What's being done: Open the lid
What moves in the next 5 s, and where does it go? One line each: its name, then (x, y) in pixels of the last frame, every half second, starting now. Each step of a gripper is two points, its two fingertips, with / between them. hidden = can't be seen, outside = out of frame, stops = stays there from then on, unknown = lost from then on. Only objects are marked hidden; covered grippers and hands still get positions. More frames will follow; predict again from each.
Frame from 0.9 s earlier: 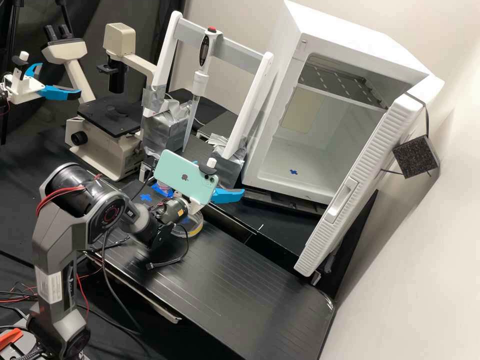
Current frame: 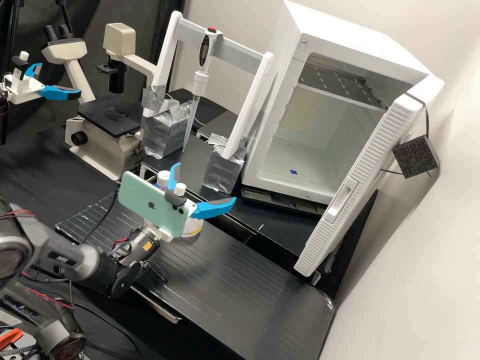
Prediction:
clear petri dish lid: (185, 220) (185, 220) (185, 220) (185, 220) (185, 220) (185, 220) (185, 220) (186, 217) (204, 219) (216, 230) (226, 244)
robot's right gripper: (232, 199)/(194, 173) (208, 197)/(165, 177) (212, 224)/(172, 203) (211, 230)/(172, 207) (205, 225)/(179, 212) (205, 225)/(179, 212) (206, 225)/(181, 211) (206, 223)/(181, 209) (218, 218)/(194, 201) (251, 252)/(231, 229) (256, 266)/(223, 232)

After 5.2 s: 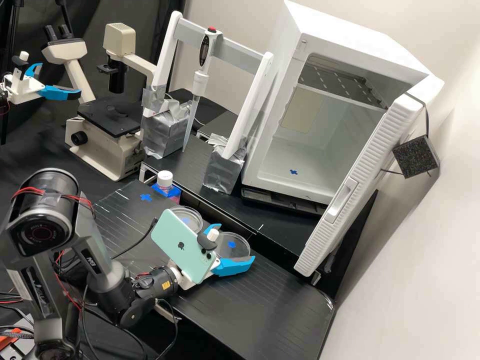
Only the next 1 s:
robot's right gripper: (255, 267)/(223, 232) (250, 240)/(215, 207) (216, 179)/(173, 152)

